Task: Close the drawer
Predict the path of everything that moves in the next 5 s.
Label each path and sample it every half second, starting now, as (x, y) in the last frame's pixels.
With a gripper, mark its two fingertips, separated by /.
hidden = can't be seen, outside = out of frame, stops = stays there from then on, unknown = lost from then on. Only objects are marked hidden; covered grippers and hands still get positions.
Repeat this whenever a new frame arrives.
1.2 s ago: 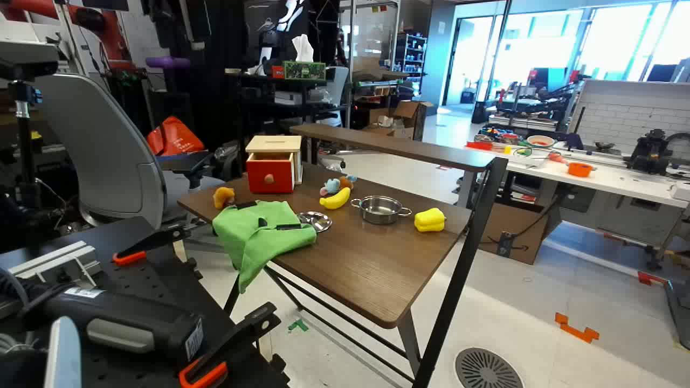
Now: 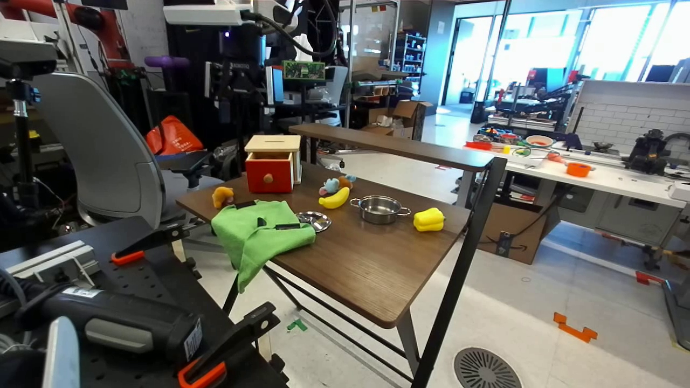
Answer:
gripper: (264, 128)/(227, 122) (278, 165)/(240, 164) (286, 174)/(249, 177) (287, 174)/(253, 177) (279, 169)/(244, 171) (281, 174)/(246, 172) (282, 176)/(248, 175) (288, 172)/(255, 171) (288, 175)/(255, 173) (288, 168)/(256, 167) (288, 167)/(257, 165)

